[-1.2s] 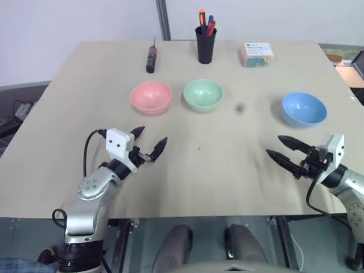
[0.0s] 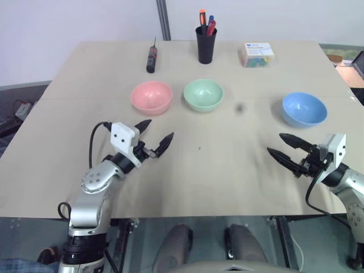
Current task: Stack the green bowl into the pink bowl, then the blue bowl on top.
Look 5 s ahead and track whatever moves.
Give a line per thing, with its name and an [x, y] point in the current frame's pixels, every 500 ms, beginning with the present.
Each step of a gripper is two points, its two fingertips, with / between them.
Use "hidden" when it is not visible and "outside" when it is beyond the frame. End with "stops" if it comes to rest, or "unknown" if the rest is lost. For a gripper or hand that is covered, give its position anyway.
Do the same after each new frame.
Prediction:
pink bowl: [151, 98] [151, 98] [151, 98] [152, 94] [161, 95] [188, 113] [211, 138] [221, 146] [220, 147] stops
green bowl: [204, 95] [204, 95] [204, 95] [204, 95] [204, 95] [204, 95] [204, 95] [204, 95] [200, 95] [197, 95] [195, 95]
blue bowl: [304, 110] [304, 110] [304, 110] [304, 110] [304, 110] [304, 110] [304, 110] [304, 110] [300, 108] [299, 107] [296, 106]
left gripper: [151, 119]/[173, 133] [150, 108]/[173, 120] [152, 102]/[175, 112] [160, 103]/[173, 110] [170, 107]/[178, 110] [191, 128]/[201, 133] [207, 145]/[214, 158] [204, 130]/[207, 159] [162, 107]/[179, 127] [143, 115]/[163, 132] [138, 123]/[159, 140]
right gripper: [279, 134]/[267, 148] [272, 125]/[259, 141] [267, 118]/[253, 136] [272, 118]/[257, 136] [275, 118]/[258, 136] [272, 117]/[257, 135] [270, 117]/[255, 135] [271, 118]/[255, 135] [249, 96]/[235, 113] [216, 91]/[206, 107] [196, 99]/[191, 111]

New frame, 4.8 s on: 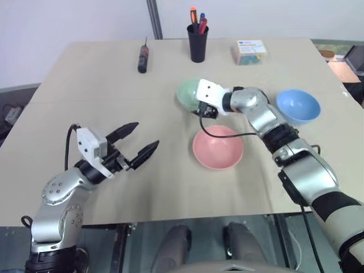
green bowl: [196, 95] [193, 95] [200, 89] [204, 109] [209, 129] [217, 145] [221, 144] stops
blue bowl: [298, 106] [294, 105] [294, 105] [297, 106] [300, 106] [300, 106] [300, 106] [301, 104] [272, 84] [223, 117] [226, 139]
left gripper: [138, 122]/[159, 140] [138, 123]/[159, 140] [142, 121]/[163, 139] [151, 117]/[169, 136] [160, 113]/[176, 134] [174, 108]/[189, 131] [186, 101]/[200, 126] [186, 100]/[200, 126] [180, 104]/[195, 129] [176, 104]/[189, 130] [171, 108]/[185, 132]
right gripper: [198, 97]/[191, 111] [194, 101]/[191, 110] [198, 101]/[195, 107] [204, 125]/[203, 132] [209, 148]/[212, 157] [244, 128]/[243, 144] [291, 110]/[281, 122] [288, 110]/[282, 117] [265, 101]/[256, 107] [219, 131]/[217, 144] [229, 128]/[229, 150]

